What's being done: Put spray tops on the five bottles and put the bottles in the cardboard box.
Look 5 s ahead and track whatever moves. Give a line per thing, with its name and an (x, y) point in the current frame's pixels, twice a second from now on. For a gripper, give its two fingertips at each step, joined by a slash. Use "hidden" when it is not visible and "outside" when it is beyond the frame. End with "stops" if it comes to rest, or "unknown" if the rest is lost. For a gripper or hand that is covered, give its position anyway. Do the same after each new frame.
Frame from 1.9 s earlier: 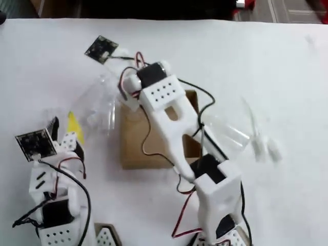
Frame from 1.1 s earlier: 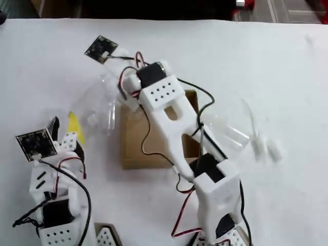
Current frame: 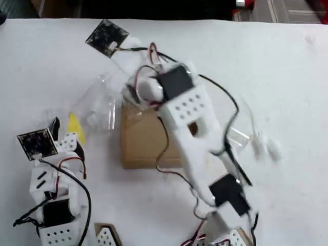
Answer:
white spray top with tube: (272, 143) hidden hidden hidden hidden (272, 143) (272, 132) (260, 96) (175, 100) (107, 98) (108, 120)
left gripper: (57, 117)/(71, 112) (57, 117)/(71, 113) (57, 117)/(71, 113) (57, 117)/(71, 113) (57, 117)/(71, 113) (57, 117)/(71, 113) (58, 117)/(75, 113) (68, 120)/(96, 118) (93, 123)/(124, 131) (99, 124)/(129, 136) (102, 122)/(132, 138)
right gripper: (127, 91)/(141, 83) (202, 97)/(217, 94) (254, 127)/(268, 129) (266, 148)/(280, 152) (266, 150)/(280, 153) (267, 150)/(279, 151) (270, 142)/(280, 142) (260, 117)/(273, 113) (182, 126)/(196, 114) (119, 114)/(129, 101) (116, 132)/(125, 118)

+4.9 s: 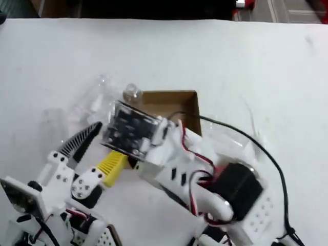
white spray top with tube: (105, 119) (118, 122) (131, 126) (156, 103) (183, 67) hidden hidden (138, 87) hidden hidden hidden
left gripper: (101, 122)/(131, 138) (105, 122)/(133, 137) (109, 122)/(135, 136) (101, 120)/(128, 130) (65, 113)/(89, 113) (34, 106)/(49, 98) (35, 106)/(50, 97) stops
right gripper: (114, 131)/(123, 117) (123, 133)/(133, 119) (132, 135)/(143, 121) (152, 107)/(165, 96) (161, 65)/(175, 59) (137, 66)/(149, 61) (133, 73)/(145, 69) (134, 83)/(145, 78) (130, 86)/(140, 80) (128, 87)/(138, 82) (126, 89)/(135, 83)

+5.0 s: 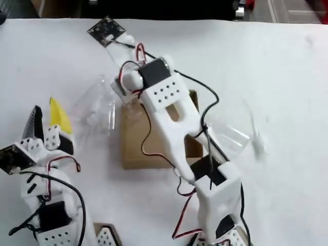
left gripper: (36, 105)/(51, 97) (36, 105)/(51, 97) (36, 105)/(51, 97) (42, 104)/(56, 96) (49, 104)/(65, 97) (49, 104)/(65, 97) (49, 104)/(65, 97) (49, 104)/(65, 97) (49, 104)/(65, 97) (49, 104)/(63, 98) (50, 104)/(57, 102)
right gripper: (126, 89)/(135, 83) (126, 89)/(136, 83) (125, 89)/(138, 81) (125, 66)/(141, 59) (224, 78)/(239, 76) (227, 125)/(238, 124) (230, 125)/(241, 125) (234, 125)/(243, 126) (242, 126)/(251, 128) (240, 125)/(250, 127) (234, 125)/(240, 126)

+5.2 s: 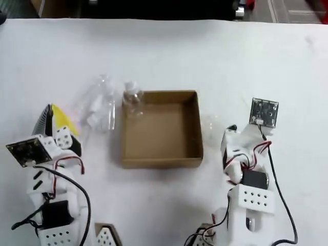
clear plastic bottle: (227, 134) (227, 134) (227, 134) (227, 134) (227, 134) (227, 134) (227, 133) (227, 132) (227, 130) (227, 128) (232, 105)
left gripper: (50, 104)/(53, 104) (50, 104)/(53, 104) (50, 104)/(53, 104) (50, 104)/(53, 104) (50, 104)/(53, 104) (50, 104)/(53, 104) (56, 103)/(59, 103) (60, 102)/(64, 102) (60, 102)/(64, 102) (60, 102)/(64, 102) (78, 103)/(92, 104)
right gripper: (232, 126)/(236, 126) (227, 127)/(231, 127) (222, 123)/(227, 122) (213, 117)/(219, 116) (207, 117)/(217, 112) (206, 120)/(216, 112) (207, 124)/(215, 115) (208, 124)/(214, 116) (208, 121)/(214, 114) (208, 117)/(214, 110) (221, 76)/(231, 72)

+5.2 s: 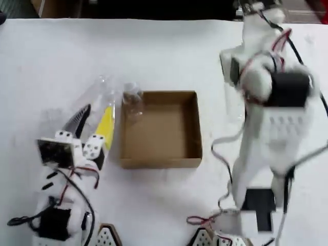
clear plastic bottle: (236, 96) (167, 100) (155, 112) (143, 123) (154, 97) (158, 94) (159, 99) (158, 100) (155, 101) stops
left gripper: (90, 104)/(110, 106) (126, 138)/(151, 150) (121, 130)/(147, 142) (117, 123)/(143, 135) (113, 121)/(139, 132) (67, 112)/(95, 112) (47, 108)/(74, 100) (45, 108)/(71, 99) stops
right gripper: (229, 63)/(240, 60) (144, 65)/(160, 55) (133, 81)/(149, 70) (122, 97)/(137, 86) (138, 74)/(152, 67) (151, 74)/(163, 70) (155, 82)/(166, 79) (154, 84)/(165, 81) (148, 86)/(158, 83) (147, 85)/(160, 81) (147, 86)/(162, 81)

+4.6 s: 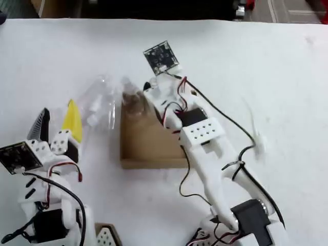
right gripper: (147, 85)/(160, 80) (147, 87)/(162, 81) (147, 86)/(162, 81) (146, 77)/(161, 73) (146, 62)/(161, 57) (222, 66)/(237, 65) (267, 96)/(281, 99) (277, 126)/(289, 131) (264, 141)/(276, 145) (255, 146)/(267, 148) (258, 146)/(267, 147)

